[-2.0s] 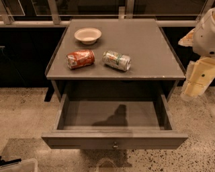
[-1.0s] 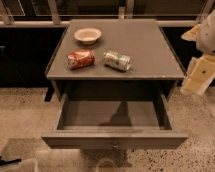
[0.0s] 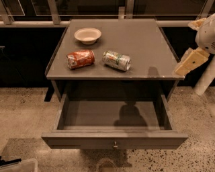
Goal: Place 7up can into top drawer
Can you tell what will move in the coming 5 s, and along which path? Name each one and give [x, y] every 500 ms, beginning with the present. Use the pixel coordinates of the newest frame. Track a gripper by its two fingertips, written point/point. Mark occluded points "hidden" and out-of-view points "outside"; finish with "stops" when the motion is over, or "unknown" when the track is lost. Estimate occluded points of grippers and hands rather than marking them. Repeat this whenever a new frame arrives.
robot gripper: [174, 74]/[188, 25] [170, 73]/[188, 27] [156, 71]/[187, 34] [144, 64]/[177, 36] [138, 62]/[169, 37] [134, 67]/[162, 44] [127, 73]/[152, 51] [121, 75]/[146, 52] [117, 75]/[140, 52] [114, 73]/[136, 51] [113, 70]/[131, 52]

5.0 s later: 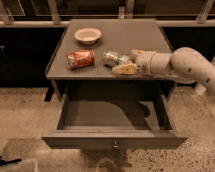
silver 7up can: [117, 60] [118, 60] [118, 60] [117, 61] [117, 62] [118, 69] [117, 81] [123, 87] [137, 95] [136, 98] [135, 102]
robot gripper: [113, 70]/[131, 52] [115, 66]/[127, 54] [116, 65]/[126, 54] [115, 66]/[126, 55] [115, 68]/[127, 55] [116, 75]/[129, 62] [113, 89]/[128, 75] [117, 95]/[134, 82] [130, 103]/[147, 92] [129, 105]/[146, 95] [129, 109]/[145, 100]

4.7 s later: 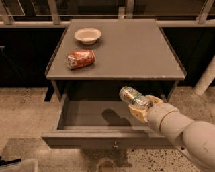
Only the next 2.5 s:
silver 7up can: [135, 98] [134, 103] [133, 109] [132, 109] [132, 109] [133, 112]
robot gripper: [129, 106]/[146, 96] [128, 110]/[144, 102] [128, 115]/[142, 108] [127, 114]/[141, 108] [127, 114]/[141, 107] [128, 116]/[142, 109]

